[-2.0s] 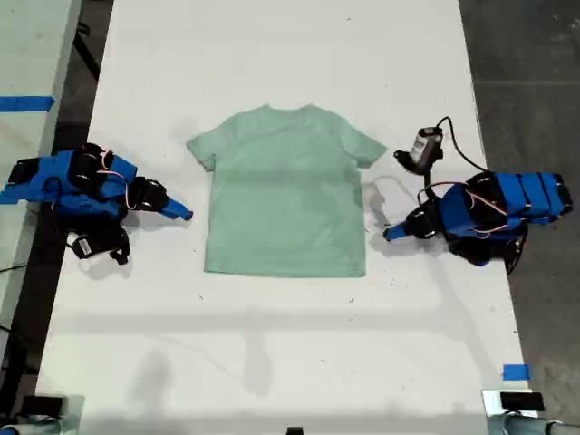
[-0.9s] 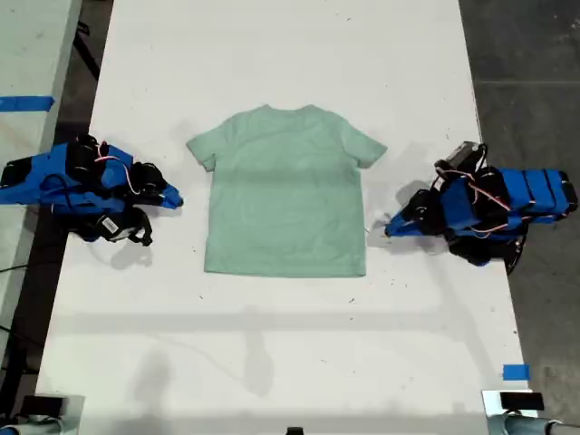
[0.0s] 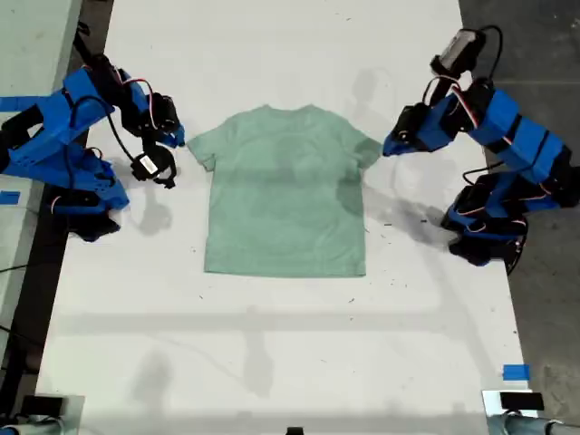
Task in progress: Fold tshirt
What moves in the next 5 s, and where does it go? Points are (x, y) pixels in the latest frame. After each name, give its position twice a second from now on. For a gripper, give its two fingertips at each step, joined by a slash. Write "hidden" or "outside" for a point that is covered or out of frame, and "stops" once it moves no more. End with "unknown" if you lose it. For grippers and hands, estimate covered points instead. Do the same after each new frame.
green t-shirt: (286, 189) (286, 189) (286, 189) (286, 189) (293, 189) (299, 189) (296, 190) (287, 194) stops
left gripper: (183, 143)/(176, 147) (179, 119)/(174, 123) (178, 114)/(172, 121) (179, 114)/(172, 121) (180, 116)/(174, 123) (181, 117)/(175, 124) (183, 120)/(176, 126) (184, 121)/(177, 127) (186, 124)/(179, 130) (200, 127)/(182, 131) (227, 130)/(190, 131)
right gripper: (383, 151)/(387, 155) (381, 116)/(385, 119) (361, 103)/(390, 112) (359, 130)/(394, 139) (374, 143)/(392, 147) (387, 150)/(391, 151) (363, 135)/(368, 135) (316, 135)/(324, 136) (300, 128)/(324, 134) (312, 125)/(342, 133) (346, 131)/(371, 136)

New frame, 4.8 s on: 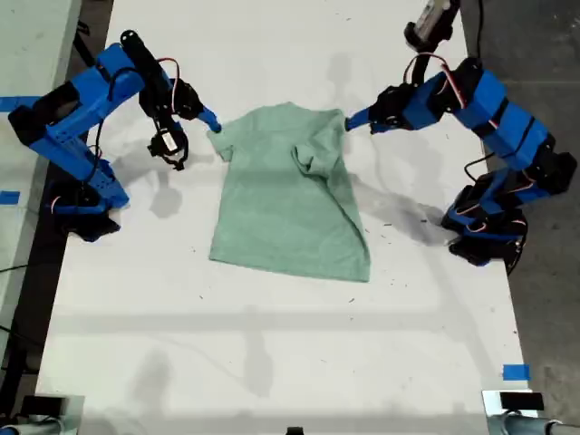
green t-shirt: (287, 194) (287, 194) (278, 189) (272, 185) (275, 186) (276, 188) (276, 188) (276, 188) (276, 188) (279, 188) (284, 188)
left gripper: (218, 130)/(184, 130) (239, 130)/(198, 132) (225, 132)/(204, 134) (220, 131)/(214, 133) (252, 127)/(243, 128) (277, 145)/(253, 144) (237, 148)/(212, 145) (202, 184)/(182, 181) (204, 197)/(179, 194) (210, 199)/(180, 195) (205, 199)/(180, 196)
right gripper: (345, 127)/(371, 132) (348, 136)/(372, 141) (354, 144)/(375, 148) (359, 150)/(377, 155) (359, 155)/(376, 159) (361, 158)/(378, 162) (365, 169)/(382, 172) (367, 187)/(384, 190) (356, 205)/(380, 204) (344, 223)/(370, 220) (350, 231)/(359, 229)

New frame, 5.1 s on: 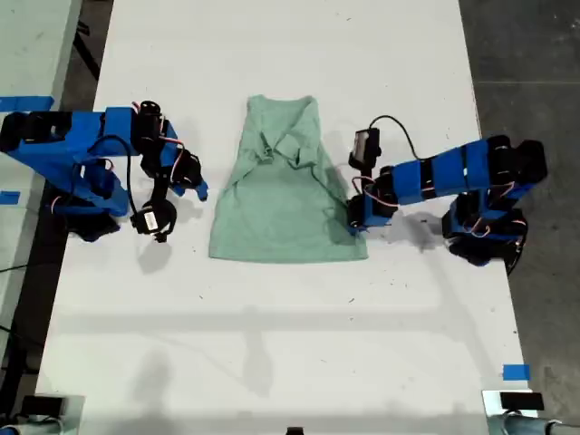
green t-shirt: (285, 188) (289, 192) (281, 189) (280, 189) (280, 189) (280, 189) (277, 189) stops
left gripper: (204, 199)/(180, 196) (203, 199)/(180, 196) (204, 200)/(181, 197) (207, 200)/(183, 197) (226, 202)/(191, 198) (247, 211)/(203, 206) (231, 219)/(213, 216) (223, 212)/(216, 213) (229, 209)/(212, 208) (236, 209)/(207, 204) (242, 211)/(203, 202)
right gripper: (352, 233)/(357, 231) (347, 228)/(353, 227) (307, 225)/(313, 226) (280, 221)/(313, 225) (313, 210)/(347, 214) (331, 206)/(362, 211) (339, 207)/(368, 212) (343, 209)/(369, 214) (350, 212)/(375, 217) (358, 216)/(383, 220) (360, 222)/(385, 225)

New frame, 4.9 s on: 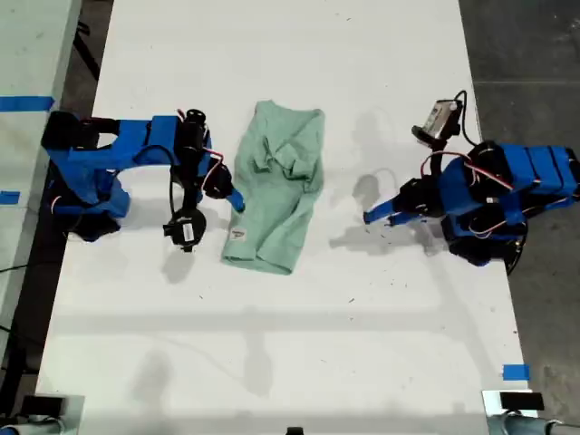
green t-shirt: (275, 187) (275, 187) (275, 187) (275, 187) (275, 187) (275, 185) (275, 210) (275, 236) (269, 203) (263, 170) (260, 168)
left gripper: (242, 209)/(203, 200) (242, 217)/(202, 208) (242, 226)/(200, 215) (247, 233)/(205, 223) (258, 238)/(223, 235) (242, 236)/(236, 237) (245, 250)/(239, 251) (248, 265)/(243, 265) (257, 205)/(237, 203) (266, 145)/(230, 141) (224, 109)/(203, 107)
right gripper: (364, 219)/(389, 223) (343, 231)/(370, 232) (321, 242)/(352, 240) (291, 253)/(325, 249) (272, 257)/(303, 254) (285, 254)/(290, 253) (296, 266)/(301, 266) (307, 279)/(312, 278) (312, 219)/(332, 221) (316, 160)/(352, 163) (368, 145)/(393, 152)

